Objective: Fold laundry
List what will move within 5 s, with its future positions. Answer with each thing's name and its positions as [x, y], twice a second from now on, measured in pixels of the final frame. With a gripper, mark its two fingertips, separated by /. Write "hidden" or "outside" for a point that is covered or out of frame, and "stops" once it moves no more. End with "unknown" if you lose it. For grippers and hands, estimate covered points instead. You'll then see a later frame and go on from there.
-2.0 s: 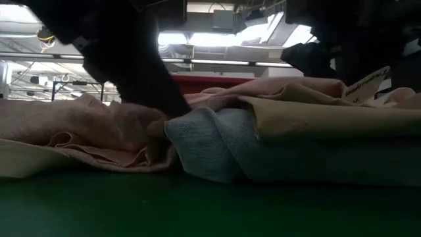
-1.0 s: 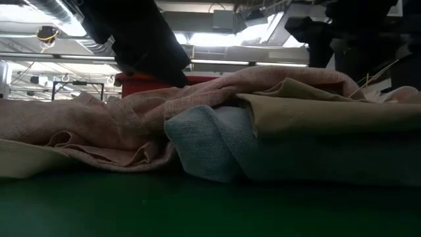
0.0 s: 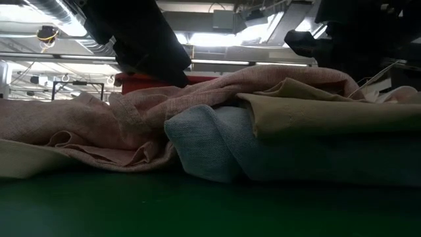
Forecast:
pink woven garment: [155, 116] [160, 106] [143, 103] [120, 102] [97, 107] [74, 114] [70, 117] [74, 123] [74, 121] [74, 124] [74, 125]
beige fabric strap: [30, 158] [30, 158] [30, 158] [30, 158] [26, 159] [21, 159] [20, 159] [20, 159] [20, 159] [18, 159] [14, 159]
robot's left gripper: [187, 84]/[187, 67] [162, 31]/[160, 13] [114, 23]/[110, 7] [42, 29]/[37, 10] outside outside outside outside outside outside outside
robot's right gripper: [320, 104]/[318, 103] [293, 57]/[292, 57] outside outside outside [16, 22]/[17, 22] [18, 32]/[20, 32] [10, 32]/[27, 29] [60, 28]/[75, 22] [83, 73]/[90, 69] [123, 130]/[126, 123]

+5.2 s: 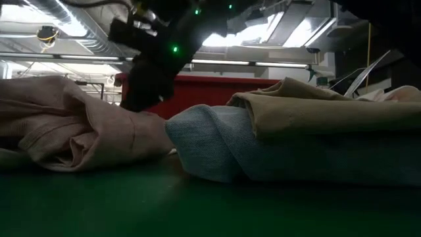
pink woven garment: [74, 125] [74, 125] [75, 128] [73, 130] [69, 130] [69, 130] [69, 130] [61, 127] [53, 125] [59, 129] [60, 130]
robot's left gripper: outside outside outside outside outside outside/[1, 61] [50, 58]/[56, 58] [36, 103]/[44, 106] [42, 137]/[51, 140] [72, 89]/[79, 90] [60, 41]/[65, 30]
robot's right gripper: [117, 113]/[120, 107] [84, 55]/[88, 54] [90, 89]/[93, 85] [128, 154]/[121, 144] [138, 150]/[130, 140] [121, 78]/[118, 76] [117, 55]/[118, 50] [119, 101]/[120, 99] [149, 156]/[146, 148] [155, 108]/[151, 104] [150, 82]/[141, 80]

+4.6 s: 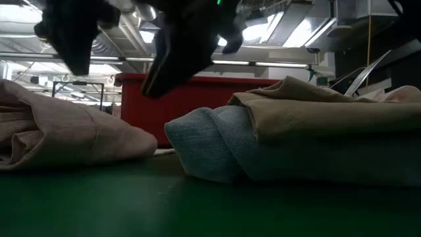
pink woven garment: [60, 130] [60, 130] [60, 130] [60, 130] [60, 130] [62, 131] [63, 133] [65, 135] [68, 134] [72, 134] [74, 133]
robot's left gripper: [77, 79]/[84, 79] [48, 29]/[50, 13] outside outside outside outside outside outside outside outside outside
robot's right gripper: [152, 92]/[147, 90] [149, 81]/[140, 79] [105, 31]/[105, 45] [67, 1]/[91, 22] [30, 66]/[68, 79] [33, 77]/[71, 86] [25, 111]/[66, 112] [60, 130]/[67, 129] [101, 139]/[102, 138] [112, 148]/[113, 148] [104, 155]/[114, 148]

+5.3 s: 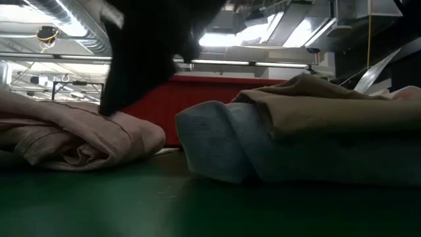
pink woven garment: [76, 133] [76, 133] [77, 134] [78, 134] [78, 134] [78, 134] [78, 134] [78, 134] [78, 134] [74, 131] [66, 124]
robot's left gripper: outside outside/[3, 74] outside outside outside outside outside stops
robot's right gripper: [107, 109]/[117, 104] [88, 79]/[100, 78] [163, 104]/[163, 97] [226, 56]/[224, 55] [286, 72]/[284, 72] [191, 31]/[196, 43] [168, 34]/[185, 59] [130, 79]/[158, 113] [112, 110]/[143, 145] [110, 120]/[141, 153] [90, 97]/[98, 109]

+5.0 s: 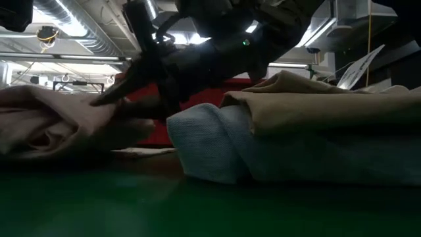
pink woven garment: [66, 124] [67, 91] [86, 69] [172, 60] [258, 50] [312, 46] [317, 48] [323, 51] stops
beige fabric strap: [11, 161] [39, 157] [71, 153] [77, 153] [83, 153] [87, 153] stops
robot's left gripper: outside outside outside [48, 1]/outside [76, 14]/[80, 3] [107, 20]/[114, 9] [134, 25]/[143, 16] [202, 5]/outside [227, 41]/[239, 24] [242, 82]/[262, 62] [252, 76]/[261, 67]
robot's right gripper: [90, 97]/[98, 109] [99, 43]/[100, 45] outside outside outside outside outside outside outside outside outside

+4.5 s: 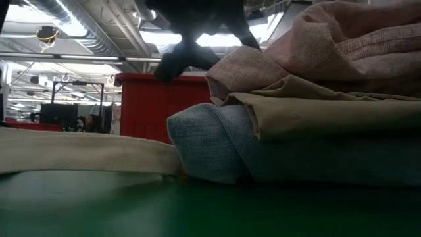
pink woven garment: [327, 53] [325, 54] [324, 54] [322, 55] [322, 54] [322, 54] [322, 54] [322, 56] [320, 59] [320, 61] [319, 63]
robot's left gripper: [242, 82]/[262, 62] [252, 76]/[261, 67] [239, 57]/[239, 57] [222, 77]/[226, 72] [215, 47]/[218, 37] outside outside [274, 7]/outside [254, 46]/[269, 28] [249, 50]/[257, 43] [248, 45]/[248, 45]

